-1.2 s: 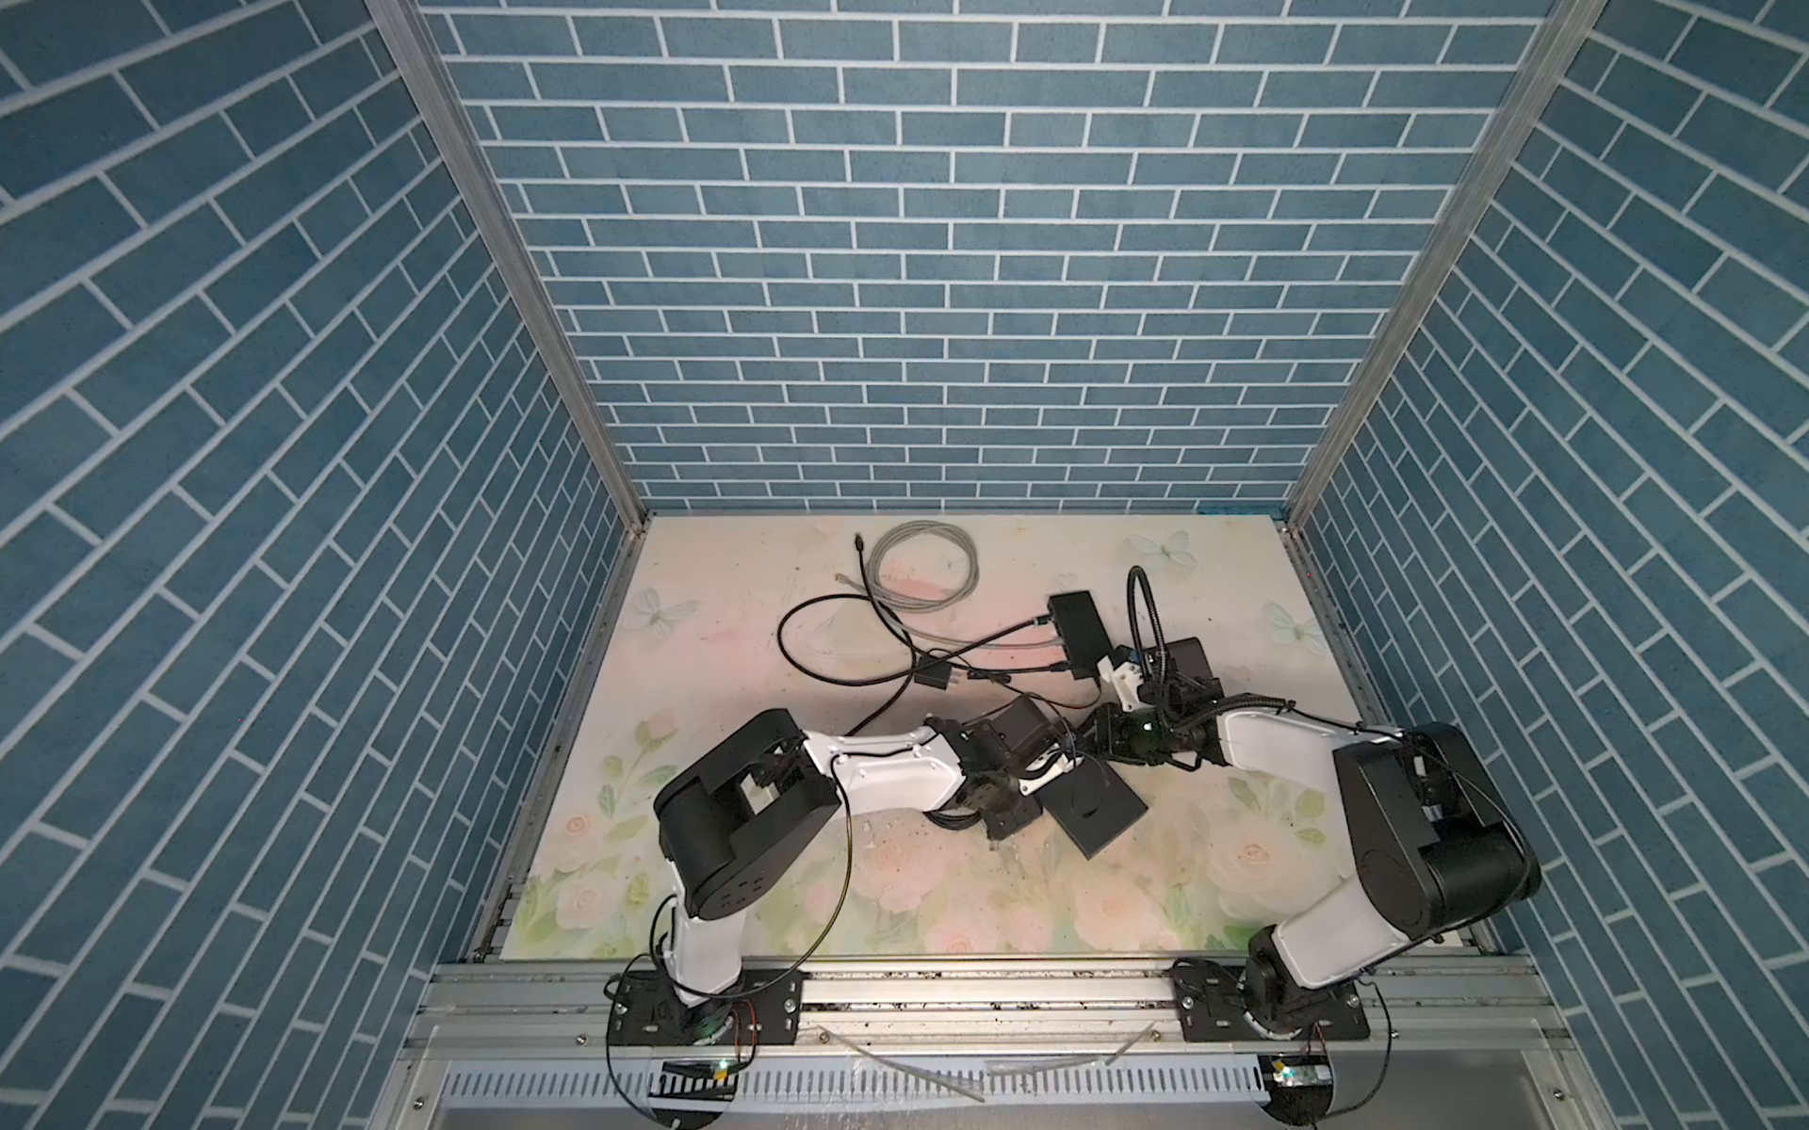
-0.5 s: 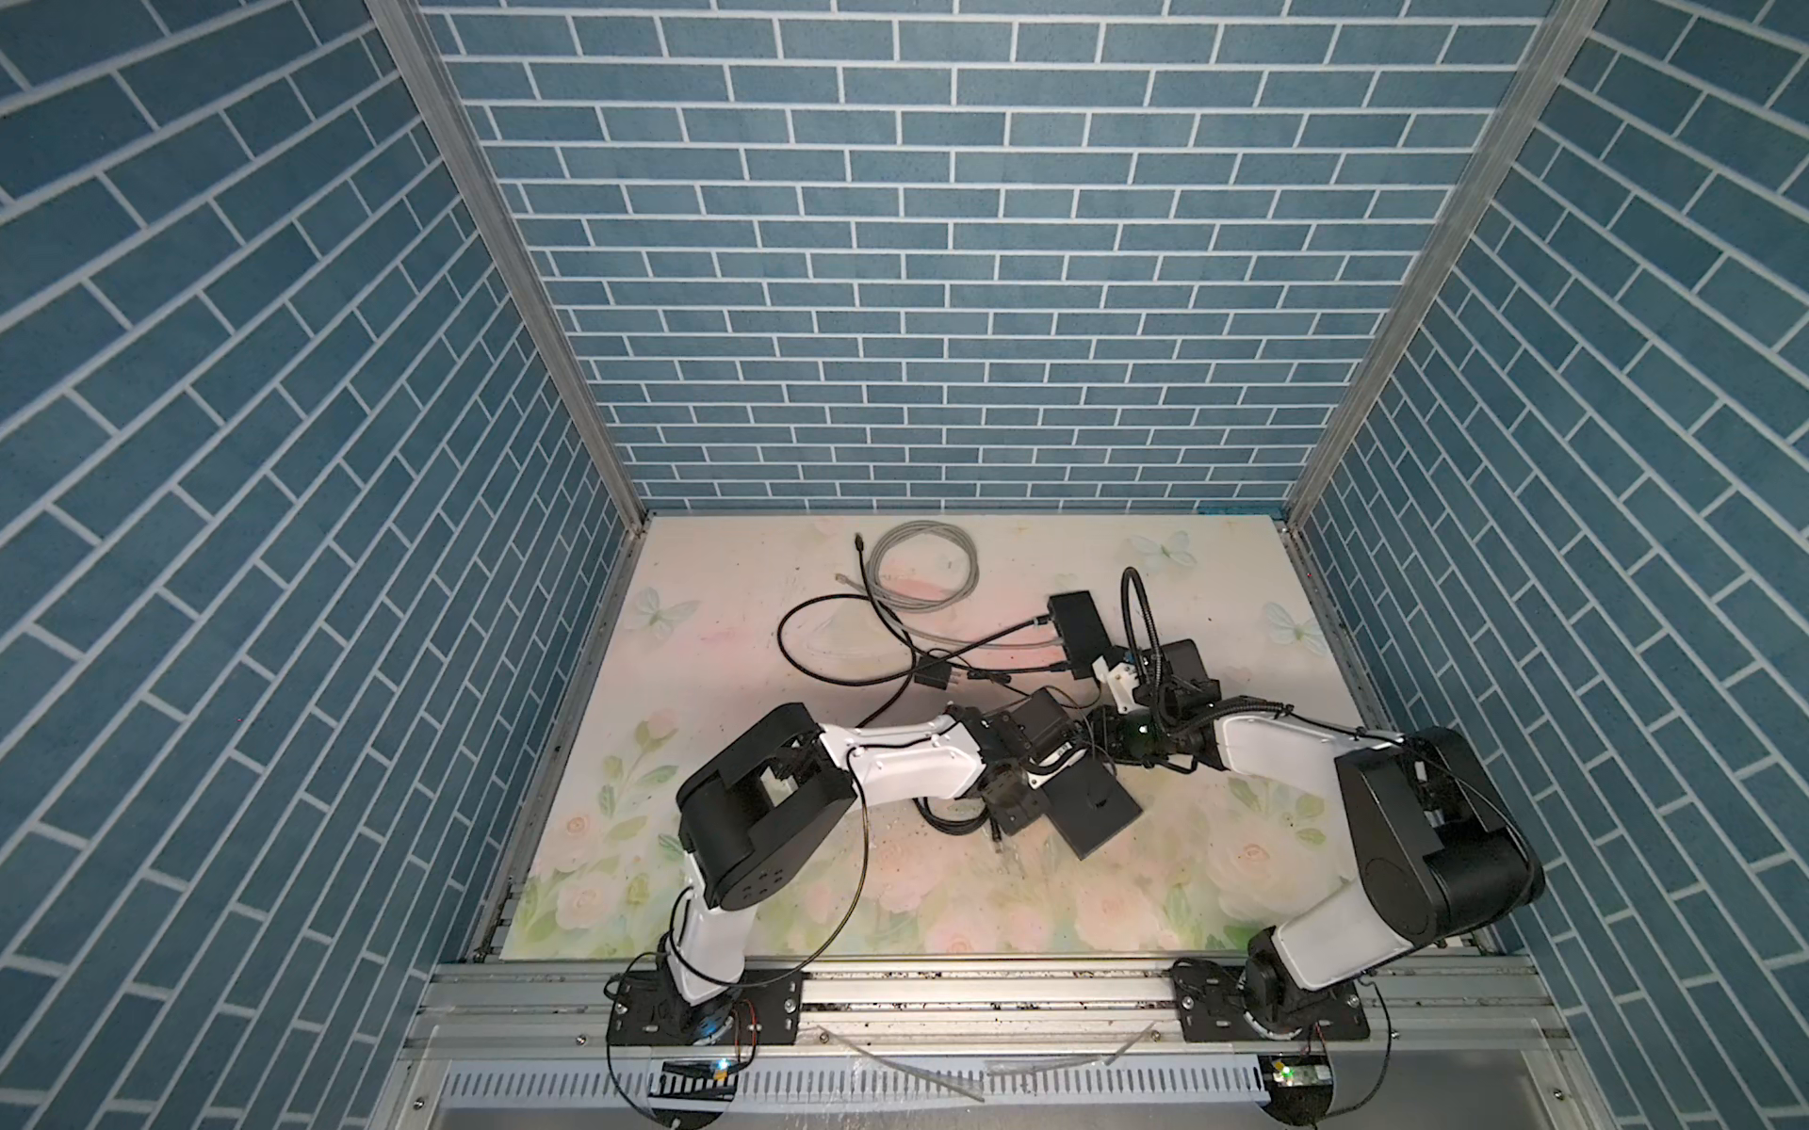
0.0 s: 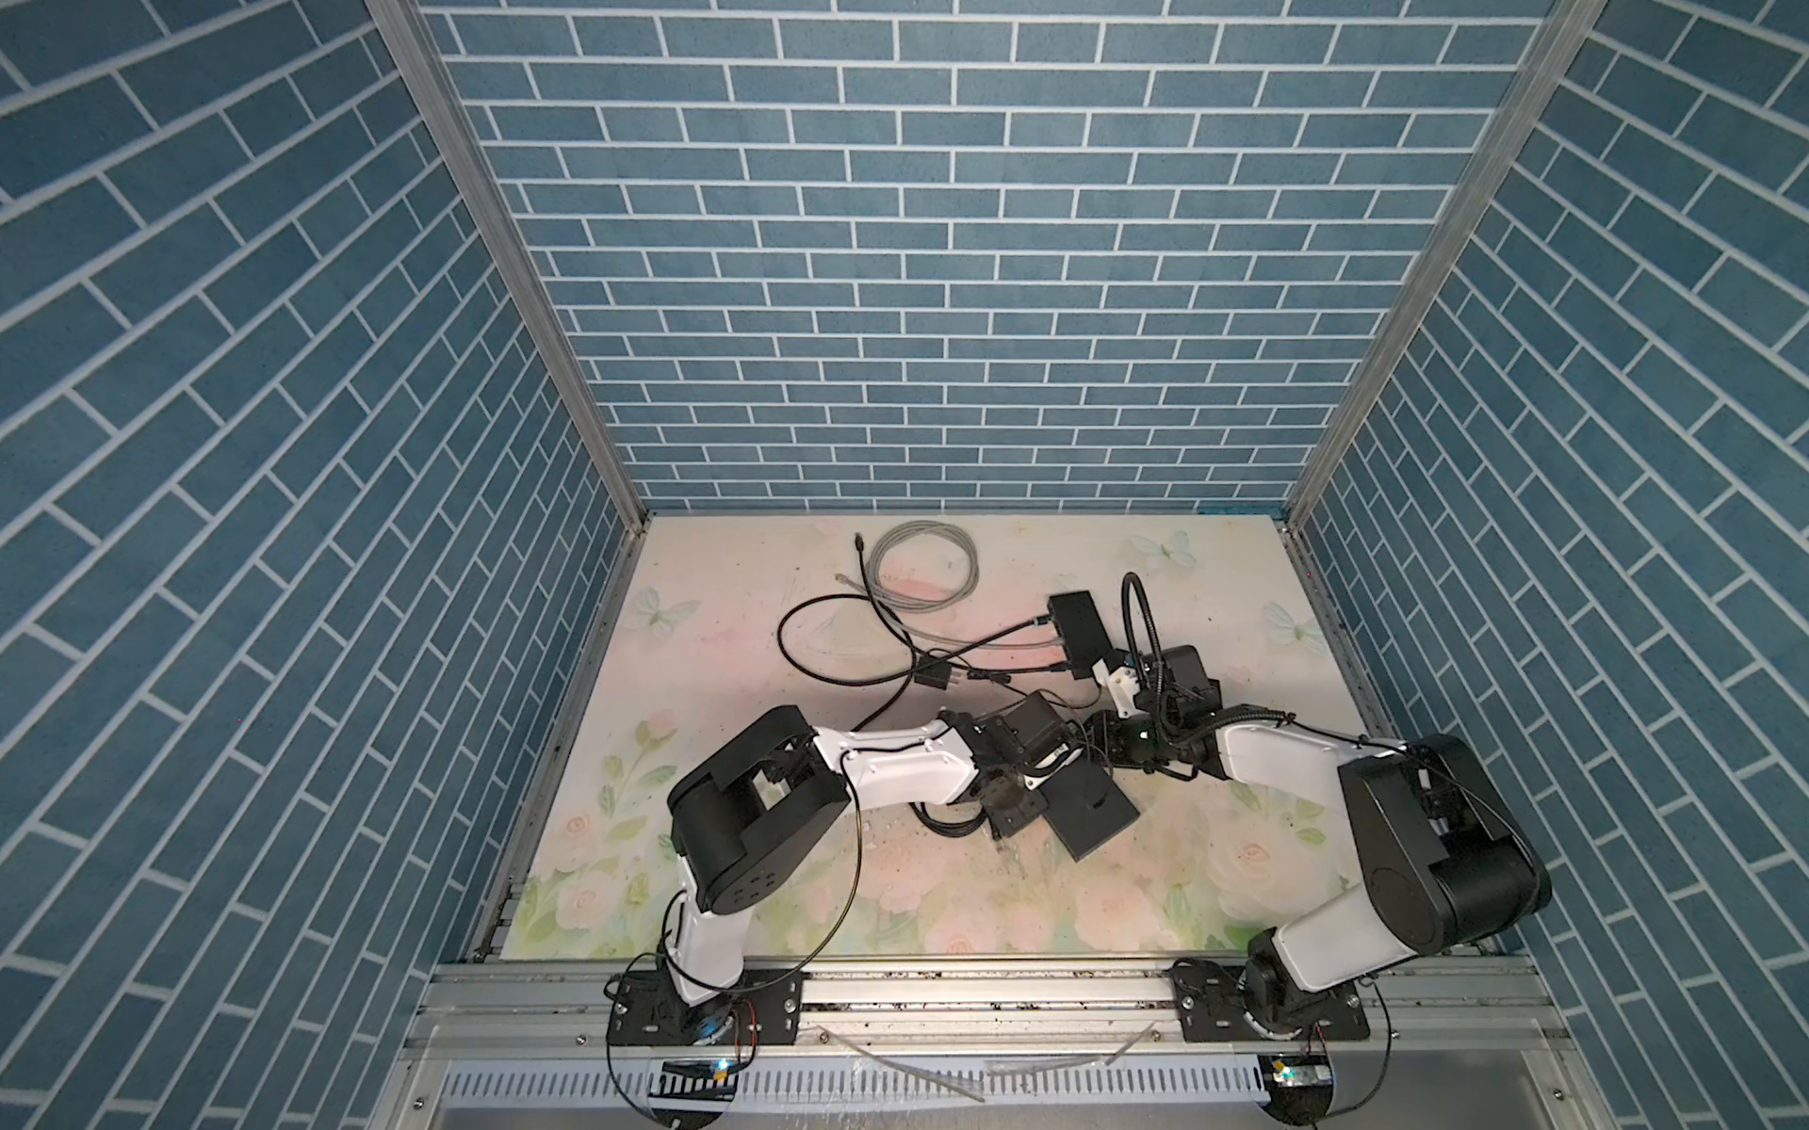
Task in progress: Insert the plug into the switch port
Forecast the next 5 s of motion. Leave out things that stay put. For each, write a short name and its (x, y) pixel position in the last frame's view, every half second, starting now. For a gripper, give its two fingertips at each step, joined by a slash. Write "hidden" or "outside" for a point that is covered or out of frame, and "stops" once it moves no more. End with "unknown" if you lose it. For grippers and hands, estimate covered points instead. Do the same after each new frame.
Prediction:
short coiled black cable with plug: (953, 802) (953, 796) (954, 785) (953, 772) (947, 760) (950, 755) (958, 758) (961, 771) stops
robot's right gripper: (1065, 751)/(1078, 752) (1058, 747)/(1072, 748) (1070, 778)/(1096, 782) (1063, 794)/(1087, 798) (1056, 805)/(1079, 807) (1060, 826)/(1084, 826) (1066, 814)/(1096, 816) (1065, 762)/(1089, 765) (1059, 750)/(1079, 753) (1058, 742)/(1077, 745) (1062, 732)/(1082, 735)

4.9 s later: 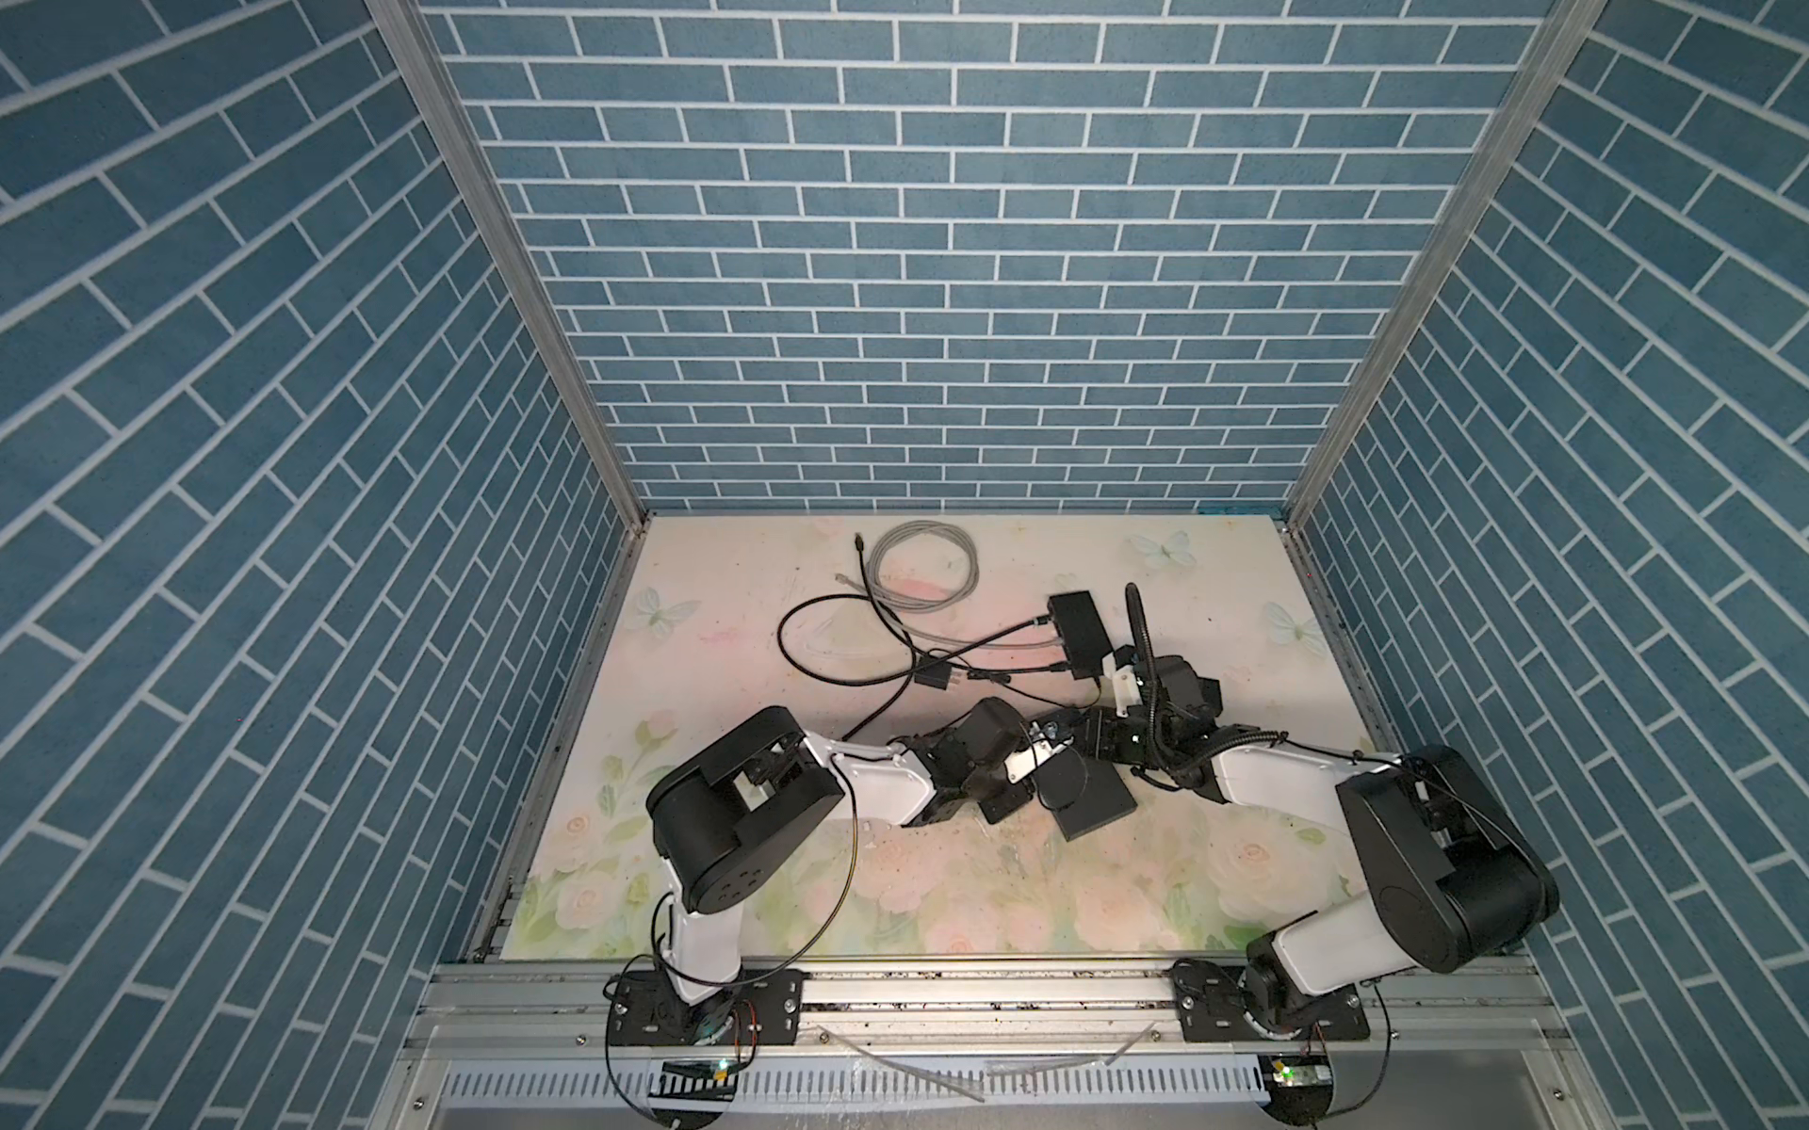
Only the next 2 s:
robot's left gripper: (1025, 769)/(1028, 775) (1017, 757)/(1025, 772) (987, 757)/(1013, 816) (839, 639)/(906, 665) (716, 682)/(783, 688)
robot's right gripper: (1061, 734)/(1080, 737) (1071, 745)/(1093, 751) (1073, 786)/(1100, 799) (1139, 683)/(1204, 694) (1217, 695)/(1288, 710)

